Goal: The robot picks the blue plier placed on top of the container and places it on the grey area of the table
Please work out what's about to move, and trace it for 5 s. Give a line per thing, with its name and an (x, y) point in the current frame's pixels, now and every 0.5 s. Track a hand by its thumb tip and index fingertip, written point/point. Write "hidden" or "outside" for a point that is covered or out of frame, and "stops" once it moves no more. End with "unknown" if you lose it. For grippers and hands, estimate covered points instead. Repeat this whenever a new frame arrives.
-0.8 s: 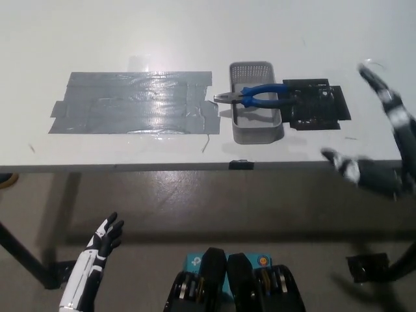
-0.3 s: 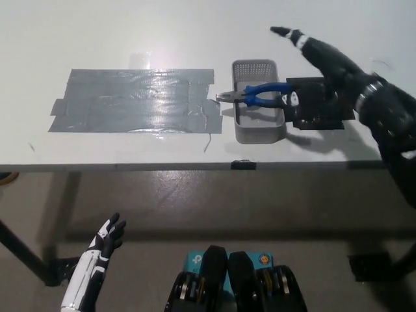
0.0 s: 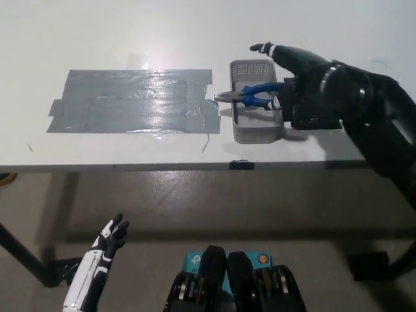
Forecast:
blue-handled pliers: (259, 96) (259, 96) (259, 96) (259, 96) (259, 96) (259, 95) (262, 78) (257, 47) (213, 40) (166, 72) (175, 101)
left robot hand: (114, 238)/(120, 214) (115, 239)/(121, 214) (116, 237)/(121, 212) (116, 236)/(122, 210) (117, 235)/(123, 208) (119, 232)/(123, 205) (121, 228)/(124, 201) (122, 226)/(125, 198) (127, 225)/(129, 198) (136, 225)/(139, 196) (147, 225)/(147, 191)
right robot hand: (266, 107)/(251, 48) (261, 123)/(243, 72) (266, 122)/(247, 73) (270, 122)/(251, 75) (269, 124)/(251, 81) (266, 117)/(256, 83) (269, 97)/(258, 64) (265, 68)/(250, 27) (222, 61)/(207, 21) (175, 90)/(162, 56) (178, 116)/(163, 68)

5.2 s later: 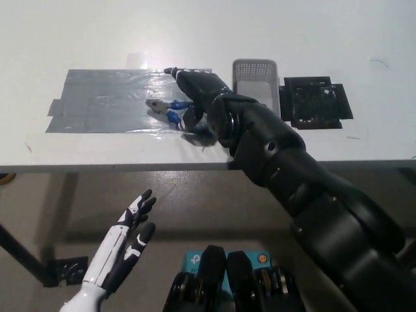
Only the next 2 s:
left robot hand: (152, 224)/(150, 190) (153, 224)/(150, 190) (151, 221)/(150, 190) (148, 207)/(150, 181) (147, 203)/(148, 177)
right robot hand: (181, 126)/(165, 71) (144, 49)/(146, 0) (191, 25)/(218, 0) (271, 126)/(293, 43) (300, 187)/(335, 106)

